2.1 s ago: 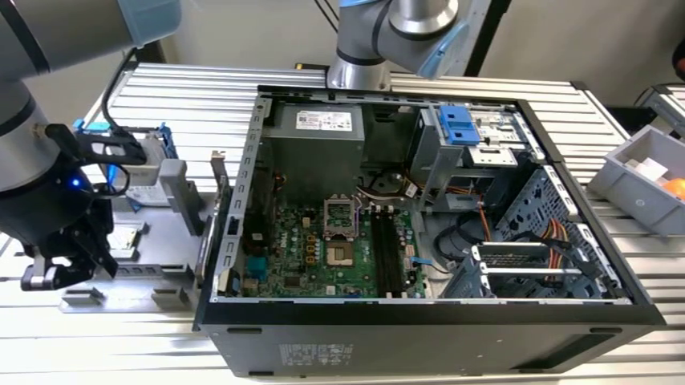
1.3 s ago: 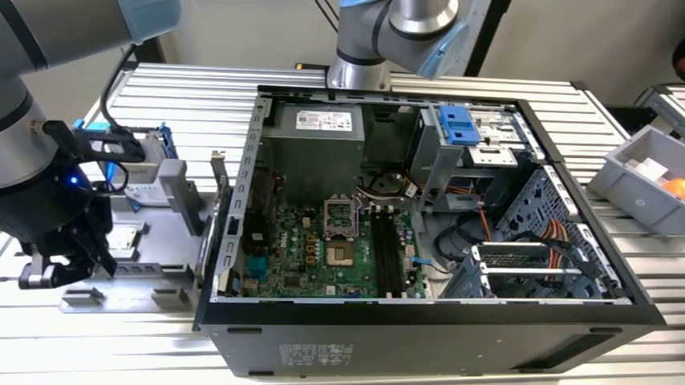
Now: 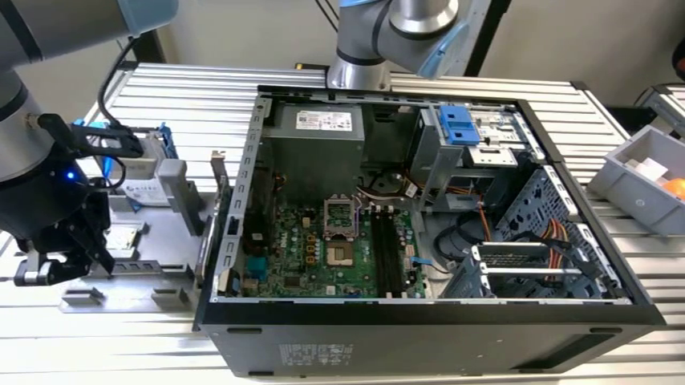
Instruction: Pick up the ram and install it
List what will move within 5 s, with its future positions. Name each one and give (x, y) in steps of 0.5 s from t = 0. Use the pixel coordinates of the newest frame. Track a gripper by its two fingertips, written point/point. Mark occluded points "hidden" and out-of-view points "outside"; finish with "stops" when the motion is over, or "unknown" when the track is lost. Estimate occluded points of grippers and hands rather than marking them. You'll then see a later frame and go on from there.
RAM stick: (105, 267) (104, 266) (103, 265) (103, 264) (102, 263) (101, 261) (100, 260) (99, 259) stops
gripper: (103, 270)/(103, 270) (102, 269)/(102, 269) (101, 268)/(101, 268) (100, 267)/(100, 267) (99, 266)/(99, 266) (98, 265)/(98, 265) (97, 264)/(97, 264) (96, 262)/(96, 262) stops

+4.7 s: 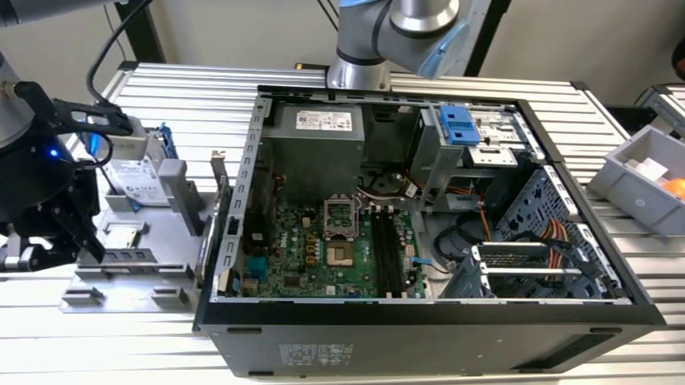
RAM stick: (97, 256) (96, 255) (96, 254) (95, 253) (94, 252) (93, 251) (92, 250) (91, 248) stops
gripper: (93, 259)/(93, 259) (92, 258)/(92, 259) (91, 258)/(91, 258) (90, 257)/(90, 257) (89, 255)/(89, 255) (88, 254)/(88, 254) (87, 253)/(87, 253) (86, 252)/(86, 252) stops

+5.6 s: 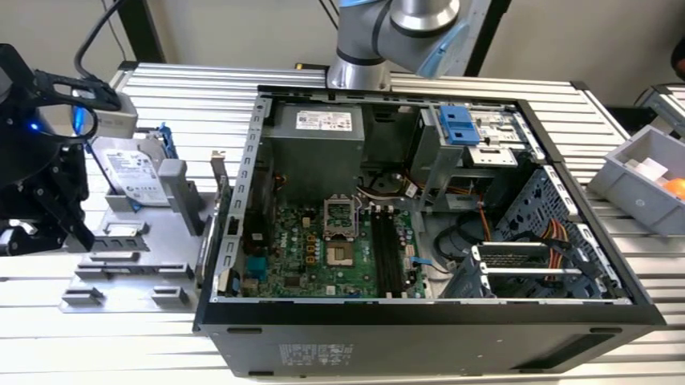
RAM stick: (88, 244) (87, 242) (85, 241) (84, 239) (83, 238) (82, 237) (81, 236) (79, 234) (78, 233) stops
gripper: (82, 247)/(82, 247) (80, 246)/(80, 246) (79, 244)/(79, 244) (78, 243)/(78, 243) (77, 242)/(77, 242) (75, 240)/(75, 240) (74, 239)/(74, 239) (73, 238)/(73, 238) (72, 237)/(72, 237) stops

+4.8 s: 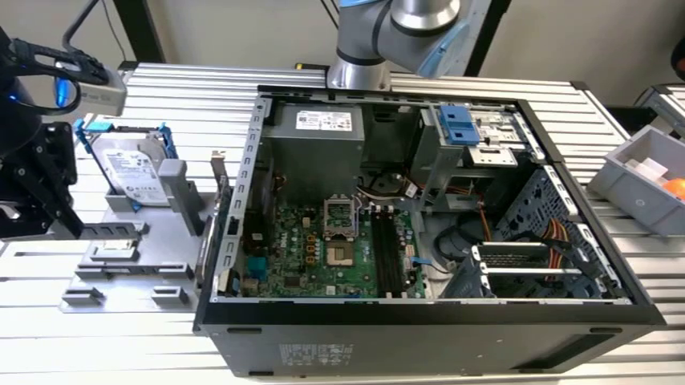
RAM stick: (76, 231) (74, 229) (72, 227) (70, 225) (68, 223) (66, 220) (65, 219) (63, 217) (61, 215) stops
gripper: (70, 234)/(70, 234) (68, 232)/(68, 232) (66, 230)/(66, 230) (64, 228)/(64, 228) (62, 226)/(62, 226) (60, 224)/(60, 224) (58, 222)/(58, 222) (56, 220)/(56, 220) (54, 218)/(54, 218) stops

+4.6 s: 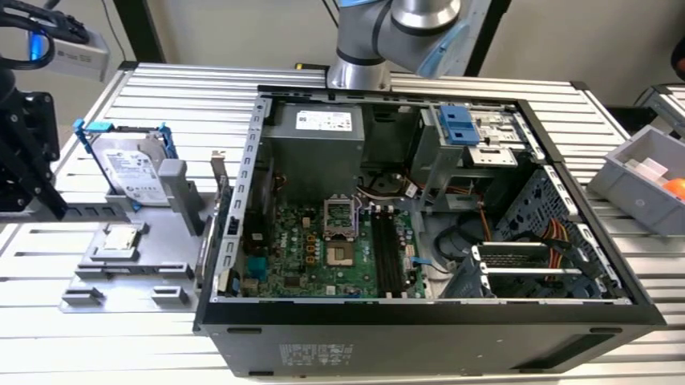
RAM stick: (59, 213) (57, 211) (55, 210) (53, 208) (51, 206) (49, 204) (46, 201) (44, 199) (45, 199) (46, 199) (53, 199)
gripper: (52, 215)/(52, 215) (50, 214)/(50, 214) (50, 213)/(50, 213) (48, 211)/(48, 211) (46, 209)/(46, 209) (43, 206)/(43, 206) (41, 203)/(41, 203) (39, 201)/(39, 201) (39, 201)/(39, 201) (42, 201)/(42, 201) (48, 201)/(48, 201)

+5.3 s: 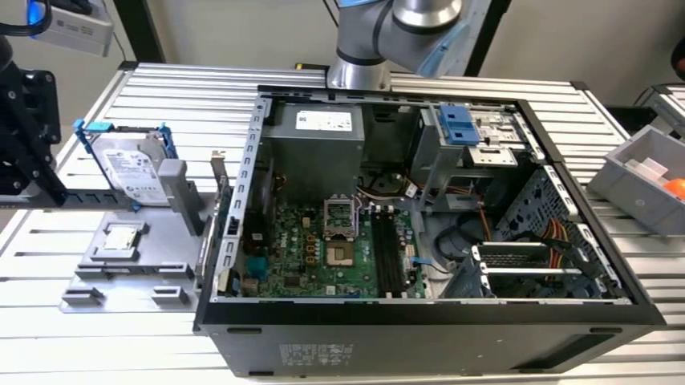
RAM stick: (57, 199) (64, 199) (71, 199) (78, 199) (84, 199) (86, 199) (90, 199) (97, 200) (104, 200) (110, 200) (118, 200)
gripper: (53, 202)/(53, 202) (60, 202)/(60, 202) (68, 202)/(68, 202) (77, 202)/(77, 202) (83, 202)/(83, 202) (84, 201)/(84, 201) (90, 202)/(90, 202) (97, 202)/(97, 202) (104, 202)/(104, 202) (111, 202)/(111, 202) (118, 202)/(118, 202)

